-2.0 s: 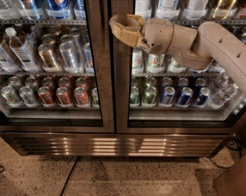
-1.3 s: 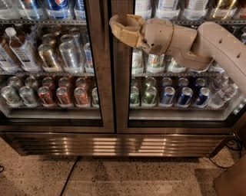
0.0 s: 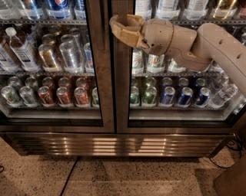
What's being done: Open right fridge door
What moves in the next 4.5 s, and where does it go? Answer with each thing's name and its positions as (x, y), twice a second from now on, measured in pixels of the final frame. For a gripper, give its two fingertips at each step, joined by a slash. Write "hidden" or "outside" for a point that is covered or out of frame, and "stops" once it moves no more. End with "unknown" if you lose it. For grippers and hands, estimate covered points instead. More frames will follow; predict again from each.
robot gripper: (110, 23)/(115, 17) (110, 23)/(115, 17) (110, 23)/(115, 17) (110, 23)/(115, 17) (111, 23)/(115, 17) (109, 25)/(113, 20) (109, 27)/(113, 22) (109, 28)/(113, 23) (109, 30)/(113, 25) (110, 31)/(113, 26)

